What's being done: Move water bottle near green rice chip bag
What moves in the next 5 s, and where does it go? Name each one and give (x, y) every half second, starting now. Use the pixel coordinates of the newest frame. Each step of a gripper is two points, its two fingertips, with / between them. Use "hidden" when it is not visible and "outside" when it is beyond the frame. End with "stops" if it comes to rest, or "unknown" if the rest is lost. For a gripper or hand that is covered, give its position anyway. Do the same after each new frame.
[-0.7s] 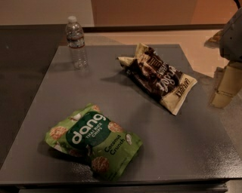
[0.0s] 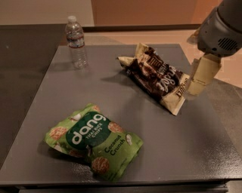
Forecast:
clear plastic water bottle: (77, 43) (77, 43) (77, 43) (77, 43) (77, 43) (77, 43) (77, 43) (77, 43) (78, 42) (81, 40) (87, 42)
robot gripper: (188, 98)/(188, 41) (163, 84)/(167, 42) (139, 70)/(145, 42) (116, 59)/(125, 41) (96, 55)/(106, 39) (78, 53)/(88, 39) (66, 52)/(76, 38) (62, 50)/(72, 38) (66, 43)/(74, 36) (72, 38)/(79, 33) (78, 40)/(85, 33)

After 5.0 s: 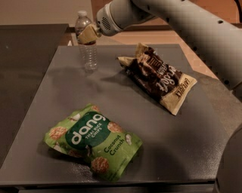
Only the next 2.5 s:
clear plastic water bottle: (87, 42) (93, 49) (99, 57) (101, 63) (97, 67) (93, 72)
robot gripper: (78, 40)/(85, 33) (84, 48)/(92, 40) (89, 56)/(98, 46) (92, 63)/(100, 52) (88, 68)/(97, 56) (85, 73)/(93, 60)

